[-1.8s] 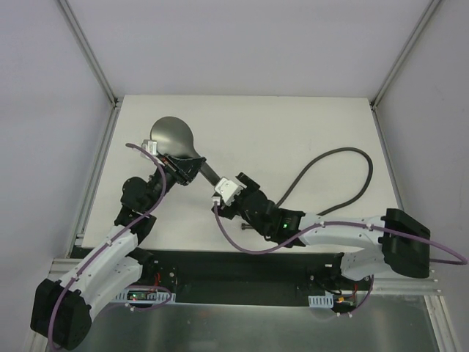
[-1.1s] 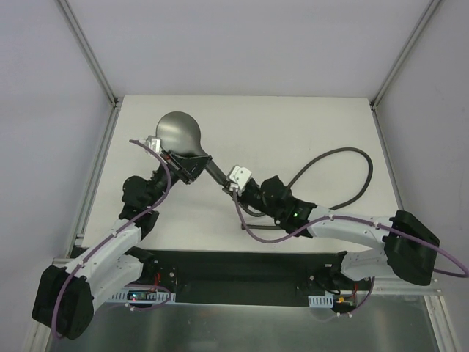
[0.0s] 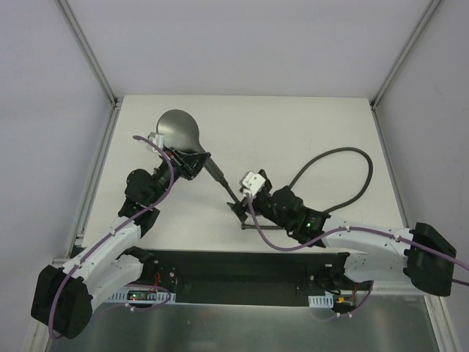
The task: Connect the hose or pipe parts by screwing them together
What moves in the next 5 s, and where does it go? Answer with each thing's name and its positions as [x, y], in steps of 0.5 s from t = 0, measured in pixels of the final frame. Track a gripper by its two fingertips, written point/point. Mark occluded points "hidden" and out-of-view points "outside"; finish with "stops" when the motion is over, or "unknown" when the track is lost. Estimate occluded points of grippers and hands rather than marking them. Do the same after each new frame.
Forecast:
grey shower head: [185, 141] [179, 142] [174, 144] [188, 145] [201, 145] [185, 139] [177, 141] [184, 139] [199, 142] [189, 137] [177, 139]
robot's left gripper: [206, 150]/[208, 151] [199, 152]/[202, 151] [196, 152]/[199, 151] [211, 156]/[213, 157] [221, 158]/[223, 160] [206, 149]/[209, 149] [196, 149]/[199, 149] [207, 149]/[210, 150] [223, 156]/[224, 159] [209, 146]/[212, 147] [198, 148]/[201, 148]
robot's right gripper: [228, 202]/[244, 180] [213, 191]/[230, 171] [213, 179]/[215, 177] [224, 185]/[226, 182] [228, 197]/[233, 183] [222, 199]/[240, 177] [219, 180]/[224, 174] [223, 181]/[225, 178] [231, 193]/[232, 189] [227, 197]/[242, 177] [215, 186]/[231, 167]

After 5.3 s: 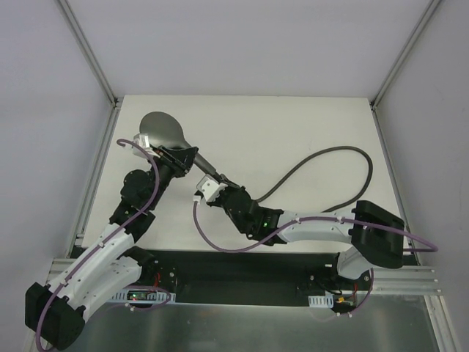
grey shower head: [171, 141] [185, 144] [199, 143] [187, 142] [175, 142] [189, 145] [198, 145] [195, 139] [182, 141] [175, 143] [188, 146]
robot's left gripper: [194, 147]/[196, 147] [209, 154]/[211, 156] [219, 154]/[221, 156] [206, 151]/[209, 151] [196, 149]/[199, 148] [208, 151]/[211, 152] [223, 159]/[225, 162] [215, 149]/[217, 150] [202, 149]/[205, 148] [193, 148]/[196, 147] [210, 154]/[213, 155]
robot's right gripper: [218, 178]/[220, 176] [225, 187]/[226, 184] [226, 199]/[233, 180] [218, 192]/[236, 171] [219, 180]/[224, 174] [223, 182]/[225, 178] [228, 197]/[229, 193] [225, 202]/[236, 180] [216, 187]/[235, 167] [220, 176]/[223, 173] [227, 182]/[229, 179]

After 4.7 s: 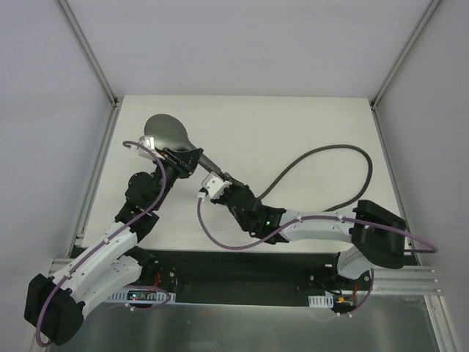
grey shower head: [175, 142] [199, 149] [199, 146] [182, 143] [176, 147] [183, 150] [189, 145] [184, 144] [178, 144] [173, 144] [181, 151]
robot's left gripper: [199, 149]/[202, 148] [219, 161]/[222, 162] [219, 157]/[221, 158] [201, 149]/[204, 149] [196, 152]/[199, 151] [211, 161]/[213, 162] [214, 157]/[217, 159] [204, 153]/[207, 153] [196, 152]/[199, 151] [196, 151]/[198, 150] [205, 159]/[208, 160]
robot's right gripper: [222, 177]/[225, 173] [228, 195]/[229, 191] [226, 196]/[239, 176] [218, 193]/[235, 172] [221, 180]/[222, 178] [226, 191]/[227, 188] [228, 198]/[239, 178] [220, 192]/[236, 172] [217, 182]/[230, 167] [220, 177]/[223, 174] [225, 186]/[227, 183]

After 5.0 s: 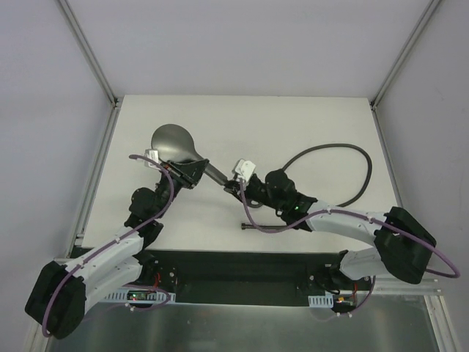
grey shower head: [181, 151] [196, 154] [187, 144] [180, 146] [180, 144] [198, 146] [193, 142] [185, 143] [184, 140] [194, 139] [207, 144]
robot's left gripper: [205, 159]/[207, 159] [216, 164]/[218, 165] [207, 150]/[209, 150] [201, 152]/[203, 151] [203, 152]/[205, 152] [220, 158]/[222, 160] [212, 151]/[215, 152] [204, 148]/[207, 148] [202, 151]/[205, 150] [216, 153]/[219, 154] [229, 158]/[231, 160]
robot's right gripper: [225, 186]/[227, 183] [229, 194]/[232, 185] [226, 197]/[241, 176] [221, 185]/[233, 170] [224, 177]/[226, 175] [232, 190]/[233, 186] [223, 199]/[238, 178] [222, 185]/[237, 169] [223, 175]/[224, 174] [227, 180]/[229, 177] [234, 189]/[235, 186]

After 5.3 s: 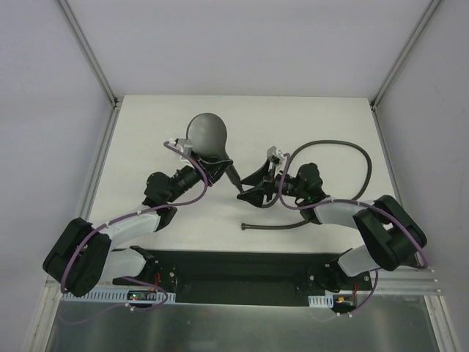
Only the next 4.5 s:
grey shower head: [210, 144] [195, 137] [191, 144] [187, 151] [185, 156] [184, 160] [192, 168] stops
robot's left gripper: [228, 155]/[230, 157] [214, 146]/[217, 147] [200, 151]/[204, 150] [193, 159]/[196, 157] [199, 163]/[202, 162] [200, 168]/[202, 166] [197, 176]/[203, 171] [188, 171]/[204, 162] [190, 161]/[206, 170] [193, 168]/[209, 180]
robot's right gripper: [237, 195]/[241, 181] [260, 184]/[279, 173] [281, 189]/[304, 188] [285, 191]/[308, 191] [284, 192]/[307, 192] [284, 195]/[306, 194] [285, 197]/[307, 196] [286, 203]/[309, 202] [293, 188]/[317, 186] [291, 185]/[313, 181]

